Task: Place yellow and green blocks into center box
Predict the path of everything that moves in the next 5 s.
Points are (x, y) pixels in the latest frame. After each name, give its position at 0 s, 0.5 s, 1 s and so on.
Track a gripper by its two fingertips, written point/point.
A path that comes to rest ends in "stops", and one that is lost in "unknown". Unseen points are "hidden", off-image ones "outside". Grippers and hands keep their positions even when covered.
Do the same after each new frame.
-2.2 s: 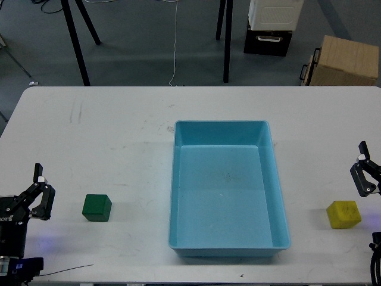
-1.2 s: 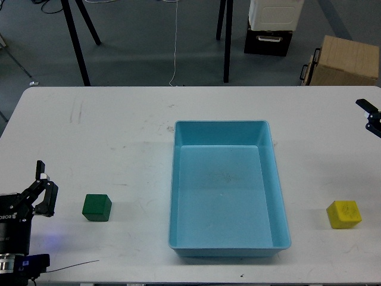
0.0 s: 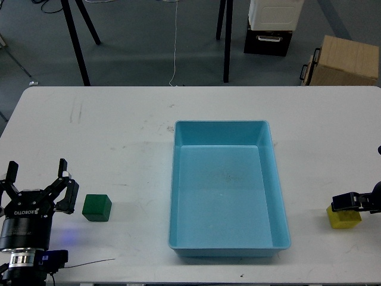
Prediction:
yellow block: (344, 214) (316, 203) (277, 187) (238, 171) (219, 201) stops
robot's left gripper: (20, 162)/(65, 161) (23, 164)/(68, 164) (24, 166)/(69, 165) (24, 166)/(69, 165) (23, 161)/(68, 160) (26, 152)/(70, 151) (27, 149)/(71, 148) (27, 151)/(71, 150) (10, 156)/(55, 153) outside/(32, 144) outside
robot's right gripper: (333, 204)/(368, 207) (326, 218)/(343, 218) (320, 203)/(320, 203) (230, 174)/(241, 174) (223, 176)/(254, 176) (254, 49)/(275, 79) outside/(311, 7) (376, 24)/(335, 52) outside/(356, 104) outside/(356, 131) outside/(360, 127)

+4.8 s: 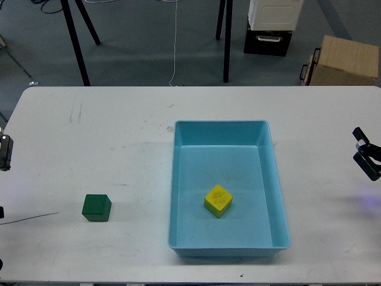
green block: (97, 207) (97, 207) (97, 207) (97, 207) (97, 207) (97, 207) (97, 207) (97, 207) (97, 208) (104, 177) (189, 175)
robot's left gripper: outside outside/(24, 103) (72, 81)/(76, 118) (119, 139)/(96, 159) (99, 179)/(64, 175) (103, 192)/(69, 189) (108, 199)/(76, 198) (109, 203)/(77, 203) (108, 204)/(91, 204) (101, 182)/(101, 182) (197, 166)/(196, 165)
robot's right gripper: outside/(359, 128) outside/(362, 122) outside/(359, 118) outside/(366, 128) outside outside outside outside outside outside outside

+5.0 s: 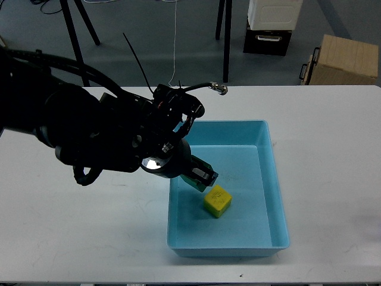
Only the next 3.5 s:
green block: (197, 175) (205, 188) (214, 235) stops
robot's left gripper: (200, 169)/(198, 168) (217, 188)/(193, 176) (236, 180)/(210, 169) outside/(139, 11) outside/(124, 7) outside/(58, 12) outside/(16, 101) outside/(44, 166)
robot's right gripper: outside outside outside outside outside outside outside/(378, 152) outside/(363, 175)

